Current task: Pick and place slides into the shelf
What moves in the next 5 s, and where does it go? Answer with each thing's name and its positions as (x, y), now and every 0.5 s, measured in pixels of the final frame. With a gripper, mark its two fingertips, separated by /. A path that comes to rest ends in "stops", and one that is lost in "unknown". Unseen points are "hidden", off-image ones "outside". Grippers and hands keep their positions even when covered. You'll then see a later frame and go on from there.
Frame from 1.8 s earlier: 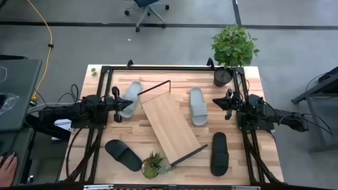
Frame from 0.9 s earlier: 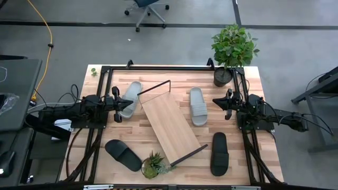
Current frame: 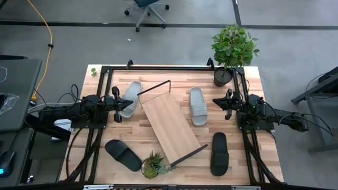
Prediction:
robot's left gripper: (133, 102)/(133, 102) (133, 102)/(133, 102) (133, 102)/(133, 102) (133, 102)/(133, 102) (133, 102)/(133, 102) (133, 102)/(133, 102) (133, 102)/(133, 102) (133, 100)/(133, 100) (113, 81)/(113, 81) (88, 65)/(88, 65) (95, 61)/(95, 61)
robot's right gripper: (212, 100)/(212, 100) (212, 100)/(212, 100) (212, 100)/(212, 100) (212, 100)/(212, 100) (212, 100)/(212, 100) (215, 92)/(215, 92) (224, 83)/(224, 83) (224, 71)/(224, 71) (231, 65)/(231, 65) (224, 68)/(224, 68) (223, 68)/(223, 68)

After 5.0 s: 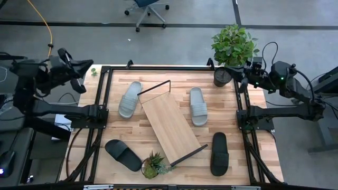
robot's left gripper: (95, 61)/(95, 61) (107, 65)/(107, 65) (116, 73)/(116, 73) (123, 74)/(123, 74) (123, 75)/(123, 75) stops
robot's right gripper: (223, 68)/(223, 68) (215, 75)/(215, 75) (206, 82)/(206, 82) (200, 95)/(200, 95) (198, 102)/(199, 101) (198, 107)/(199, 105) (197, 108)/(198, 104) (197, 108)/(198, 103) (197, 112)/(198, 107) (198, 115)/(198, 110) (198, 114)/(198, 112)

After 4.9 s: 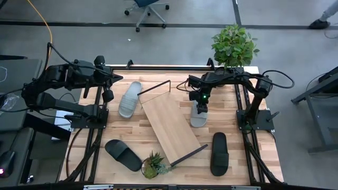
light gray slide sandal: (199, 108) (200, 106) (200, 105) (201, 104) (199, 110) (195, 119) (192, 126) (187, 132) (184, 138) (183, 142) (185, 143)
robot's right gripper: (198, 114)/(198, 112) (199, 113)/(199, 113) (199, 111)/(199, 111) (200, 109)/(200, 109) (196, 114)/(196, 114) (192, 122)/(192, 122) (187, 127)/(187, 127) (182, 134)/(182, 134) (177, 140)/(177, 140) (176, 144)/(176, 144) (177, 145)/(177, 145)

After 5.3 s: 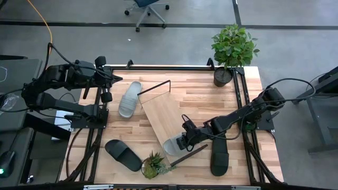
light gray slide sandal: (185, 141) (186, 142) (183, 144) (183, 146) stops

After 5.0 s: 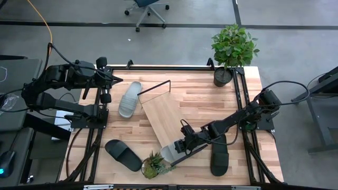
robot's left gripper: (123, 80)/(123, 80) (123, 80)/(123, 80) (123, 80)/(123, 80) (123, 80)/(123, 80) (123, 80)/(123, 80) (123, 80)/(123, 80) (110, 84)/(110, 84) (108, 91)/(108, 91) (121, 112)/(121, 112) (123, 111)/(123, 111) (124, 107)/(124, 107)
robot's right gripper: (176, 149)/(178, 148) (176, 147)/(178, 147) (177, 147)/(179, 147) (177, 147)/(180, 146) (177, 147)/(181, 146) (181, 143)/(185, 142) (185, 128)/(189, 127) (189, 120)/(192, 116) (195, 123)/(197, 118) stops

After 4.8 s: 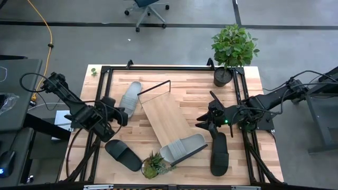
robot's left gripper: (124, 108)/(124, 108) (124, 106)/(124, 106) (122, 105)/(122, 105) (121, 109)/(121, 109) (125, 108)/(125, 108) (122, 115)/(122, 115) (122, 114)/(122, 114) (129, 119)/(129, 119) (126, 119)/(126, 119) (128, 109)/(127, 113) (126, 107)/(124, 113)
robot's right gripper: (196, 125)/(197, 120) (196, 125)/(197, 120) (196, 125)/(197, 120) (197, 126)/(198, 122) (198, 127)/(199, 121) (198, 126)/(199, 121) (198, 126)/(200, 121) (198, 122)/(200, 118) (197, 119)/(200, 115) (197, 113)/(200, 108) (197, 110)/(200, 106)

